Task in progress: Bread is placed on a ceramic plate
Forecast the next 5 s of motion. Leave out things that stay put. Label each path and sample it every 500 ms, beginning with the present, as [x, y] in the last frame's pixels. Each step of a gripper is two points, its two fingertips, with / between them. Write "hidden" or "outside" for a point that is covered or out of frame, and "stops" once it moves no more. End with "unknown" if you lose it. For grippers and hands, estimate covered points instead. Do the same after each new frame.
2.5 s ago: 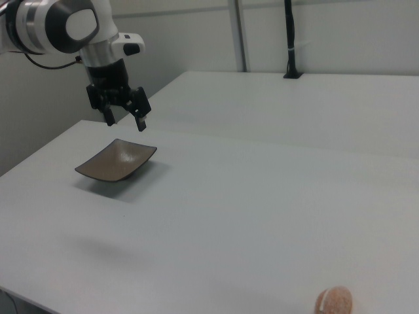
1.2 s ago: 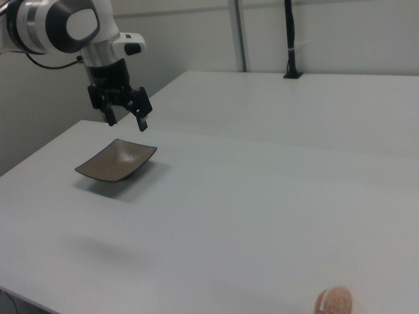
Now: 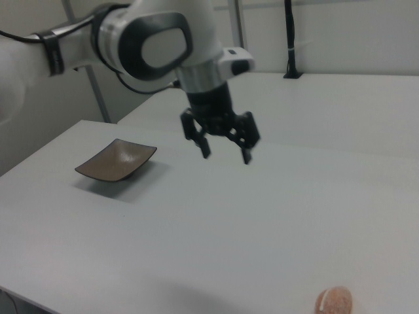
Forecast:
bread roll: [334, 305] [334, 305] [334, 305] [334, 305] [334, 306] [334, 307] [330, 305] [301, 263] [256, 208] [198, 163] [163, 143]
gripper: [245, 161]/[208, 156] [302, 210]/[260, 203] [330, 267]/[288, 255] [351, 298]/[308, 284] outside/[313, 304] outside/[318, 308] [339, 313]/[329, 309] [314, 274]/[306, 272] [264, 210]/[256, 208] [200, 163]/[193, 162] [163, 144]/[157, 144]

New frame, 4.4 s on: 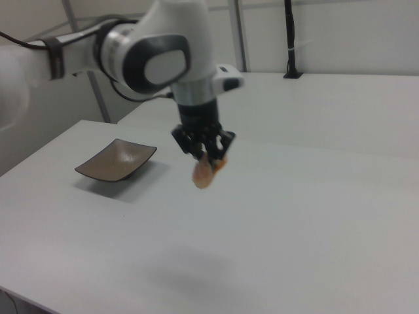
bread roll: [208, 168] [173, 149] [144, 137] [130, 144] [115, 151] [115, 158] [115, 161] stops
gripper: [214, 171]/[206, 170] [173, 150]/[166, 149] [147, 133]/[142, 132] [132, 134]/[127, 133] [119, 149]/[114, 148] [120, 158]/[111, 156] [127, 155]/[104, 150] [124, 133]/[100, 128] [113, 113]/[87, 107] [109, 109]/[84, 101] [121, 121]/[96, 112]

